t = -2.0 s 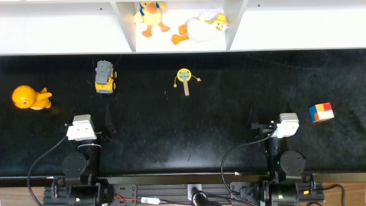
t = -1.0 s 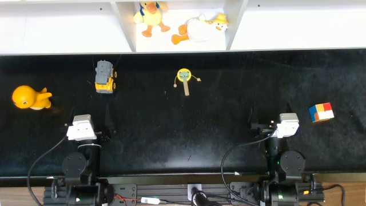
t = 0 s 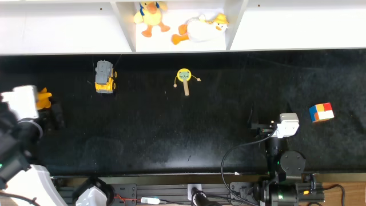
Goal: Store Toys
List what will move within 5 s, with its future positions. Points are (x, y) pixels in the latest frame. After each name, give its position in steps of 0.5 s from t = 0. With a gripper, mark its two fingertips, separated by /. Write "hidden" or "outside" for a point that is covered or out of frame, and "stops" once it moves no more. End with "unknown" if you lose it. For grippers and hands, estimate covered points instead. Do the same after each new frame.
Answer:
yellow rubber duck: (31, 98) (31, 98) (31, 98) (30, 82) (27, 63) (28, 47) (34, 38) (37, 34) stops
robot's left gripper: (28, 108)/(61, 103) (0, 105)/(32, 97) (12, 95)/(40, 90) (22, 95)/(28, 94) (15, 64)/(22, 63) (16, 41)/(23, 40) (20, 32)/(28, 30) (27, 32)/(34, 30) (33, 26)/(41, 24) (28, 36)/(56, 29) (47, 72)/(76, 66)

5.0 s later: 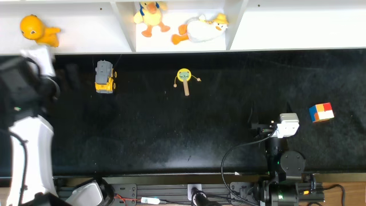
grey and yellow toy truck: (105, 77) (105, 77) (103, 76) (100, 74) (94, 61) (94, 35) (95, 28) stops
robot's left gripper: (47, 72)/(76, 66) (84, 77)/(112, 77) (95, 81)/(111, 81) (93, 83)/(108, 84) (83, 66)/(99, 67) (85, 37)/(100, 37) (77, 45)/(107, 47) (65, 81)/(100, 82) (76, 107)/(107, 105) stops

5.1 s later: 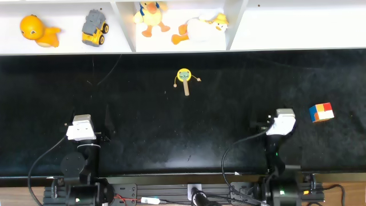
yellow rattle drum: (185, 80) (185, 80) (185, 80) (185, 80) hidden hidden (261, 79) (262, 47) (250, 27) stops
robot's right gripper: (253, 106)/(284, 105) (217, 108)/(246, 104) (181, 98)/(208, 97) (178, 96)/(202, 96) (187, 92)/(191, 92) (206, 102)/(209, 102) (273, 107)/(276, 108) (267, 55)/(270, 54) (249, 43)/(255, 41) (247, 76)/(277, 69) (259, 104)/(294, 99)

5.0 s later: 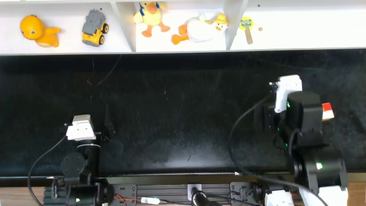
multicoloured puzzle cube: (321, 112) hidden (321, 112) (321, 112) (321, 110) (321, 106) (320, 99) (318, 74) (316, 50) (315, 31) (315, 32)
robot's right gripper: (259, 104)/(294, 99) (283, 99)/(317, 100) (309, 104)/(341, 102) (307, 117)/(337, 113) (307, 114)/(334, 113) (312, 115)/(330, 116) (316, 94)/(331, 96) (320, 54)/(335, 56) (313, 33)/(330, 36) (290, 56)/(319, 59) (257, 100)/(287, 98)

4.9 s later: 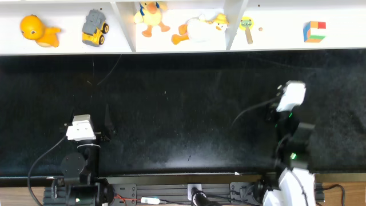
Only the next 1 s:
robot's right gripper: (265, 93)/(296, 93) (247, 109)/(277, 105) (259, 103)/(292, 102)

